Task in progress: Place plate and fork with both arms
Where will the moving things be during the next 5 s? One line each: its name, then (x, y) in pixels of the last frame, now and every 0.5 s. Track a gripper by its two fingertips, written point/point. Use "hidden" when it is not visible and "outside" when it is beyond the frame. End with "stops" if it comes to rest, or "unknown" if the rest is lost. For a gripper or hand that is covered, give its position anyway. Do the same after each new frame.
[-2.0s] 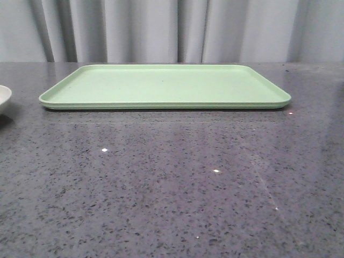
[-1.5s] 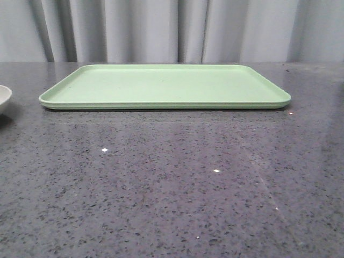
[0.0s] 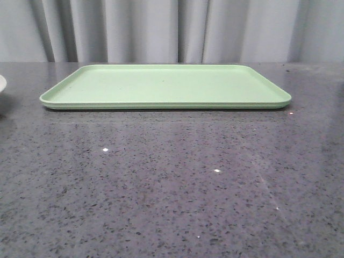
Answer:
pale pink plate: (2, 83) (10, 9) (33, 10) (76, 33) (118, 56) (152, 75) (153, 77) (153, 78) stops
yellow fork: hidden hidden (39, 2) (84, 27) (130, 53) (166, 74) (168, 75) stops
light blue spoon: hidden hidden (14, 3) (62, 28) (109, 52) (148, 72) (149, 74) (149, 75) stops
left gripper: outside outside outside outside outside (99, 79)/(106, 75) (97, 76)/(105, 72) (79, 53)/(98, 47) (62, 30)/(91, 23) (52, 17)/(87, 8) outside

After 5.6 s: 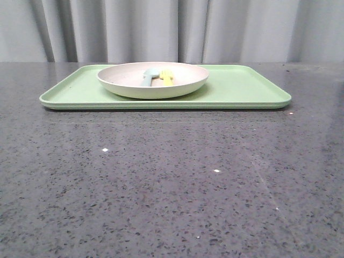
yellow fork: (167, 78) (167, 78) (167, 78) (167, 78) (167, 78) (167, 78) (167, 78) (167, 78) (167, 78) (172, 59) (182, 46)
right gripper: outside outside outside (157, 35)/(188, 33) (154, 71)/(184, 68) (155, 84)/(184, 79) (157, 86)/(182, 82) (160, 86)/(180, 84) (163, 86)/(178, 84) (167, 65)/(180, 63) (177, 51)/(190, 48)

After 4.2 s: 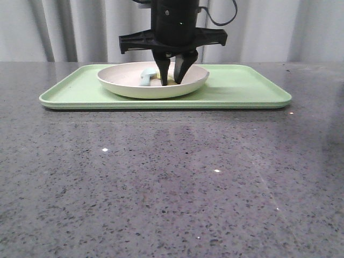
yellow fork: (167, 78) (175, 47) (188, 46) (209, 45) (218, 45) (219, 45) (227, 51) (232, 64) (236, 78) (236, 85) (235, 87)
right gripper: (164, 86)/(177, 84) (169, 52)/(182, 49) (182, 51)/(196, 47) (204, 49)/(217, 46) (214, 49)/(226, 45) (215, 49)/(228, 45) (223, 56)/(236, 52) (228, 68)/(240, 64) (232, 82)/(244, 78) (233, 92)/(245, 89) (224, 92)/(254, 90)

